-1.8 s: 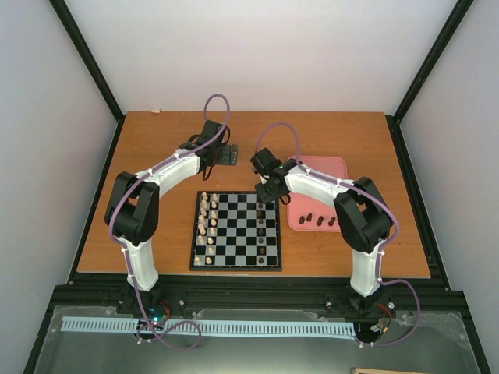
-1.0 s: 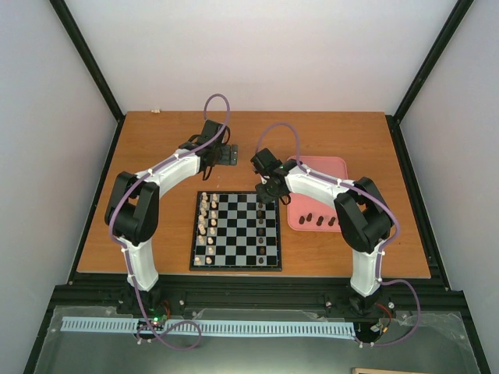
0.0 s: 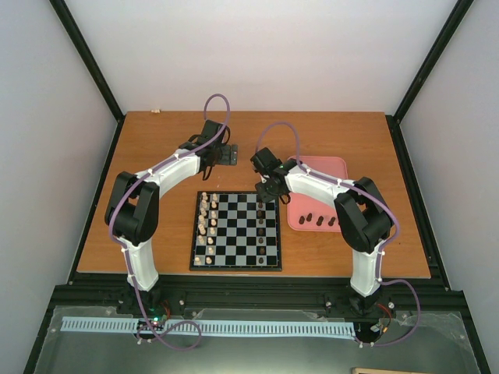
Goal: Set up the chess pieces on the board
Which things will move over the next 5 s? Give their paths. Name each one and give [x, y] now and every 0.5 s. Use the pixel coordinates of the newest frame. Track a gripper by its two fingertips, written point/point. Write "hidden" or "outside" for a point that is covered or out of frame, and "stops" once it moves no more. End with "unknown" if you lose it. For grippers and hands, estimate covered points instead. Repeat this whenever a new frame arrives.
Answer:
robot's right gripper: [268, 193]/[271, 192] [267, 192]/[270, 191] [266, 194]/[271, 191] [265, 192]/[276, 187] [276, 187]/[288, 182] [295, 214]/[304, 210] [295, 221]/[305, 217] [297, 220]/[306, 217] [299, 220]/[307, 217] [301, 219]/[303, 218] [294, 202]/[296, 201]

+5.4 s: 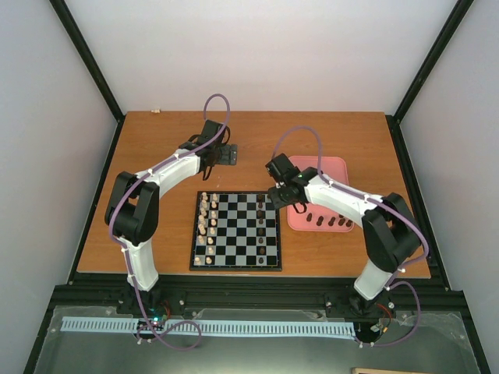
robot's right gripper: [281, 197]/[282, 197] [273, 197]/[275, 197] [270, 198]/[272, 197] [270, 200]/[272, 199] [270, 200]/[272, 199] [270, 201]/[271, 200] [267, 203]/[275, 200] [281, 201]/[295, 196] [296, 212]/[310, 208] [302, 214]/[313, 211] [306, 215]/[313, 213]

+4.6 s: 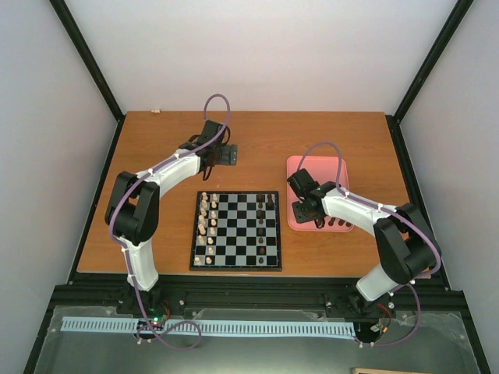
robot's right gripper: [303, 214]/[313, 212] [306, 215]/[312, 213] [308, 213]/[310, 212] [289, 201]/[292, 201] [273, 205]/[275, 204] [270, 209]/[272, 208] [268, 209]/[271, 208] [267, 211]/[274, 208] [267, 204]/[280, 199] [301, 212]/[318, 209] [323, 208]/[337, 208]

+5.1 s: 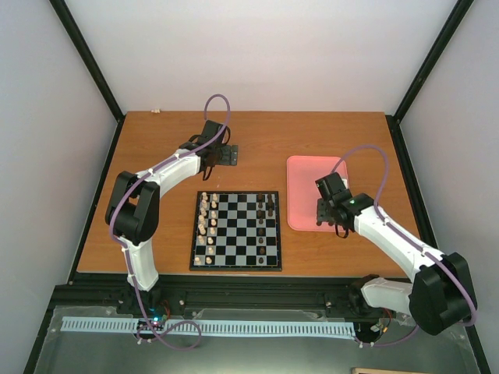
robot's right gripper: [326, 209]/[339, 210] [333, 214]/[344, 215] [331, 215]/[342, 217] [330, 216]/[338, 217] [333, 216]/[336, 216] [331, 194]/[334, 194] [288, 190]/[291, 190] [271, 210]/[273, 209] [271, 216]/[274, 215] stops

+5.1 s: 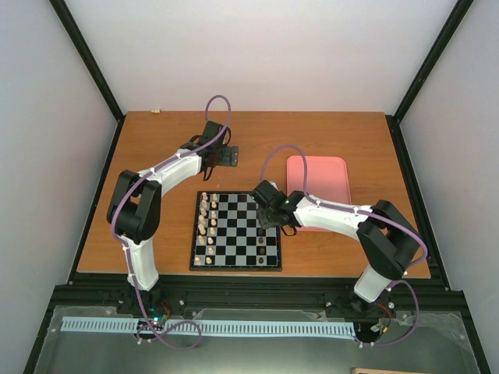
robot's right gripper: [268, 215]/[271, 214] [268, 216]/[272, 214] [266, 216]/[275, 213] [286, 211]/[305, 208] [314, 216]/[332, 216] [316, 217]/[326, 217] [319, 219]/[323, 219] [311, 205]/[315, 204] [287, 217]/[291, 216] [278, 228]/[282, 227] [271, 226]/[275, 225]

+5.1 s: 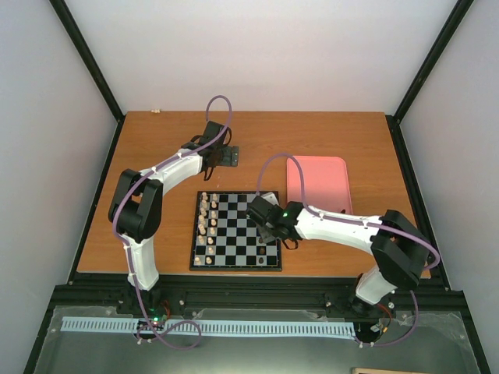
robot's right gripper: [271, 226]/[274, 225] [270, 227]/[273, 225] [269, 228]/[272, 226] [269, 229]/[272, 227] [268, 230]/[274, 227] [268, 228]/[279, 224] [307, 216]/[320, 215] [336, 211]/[349, 213] [338, 212]/[349, 214] [341, 211]/[347, 212] [340, 207]/[342, 207]

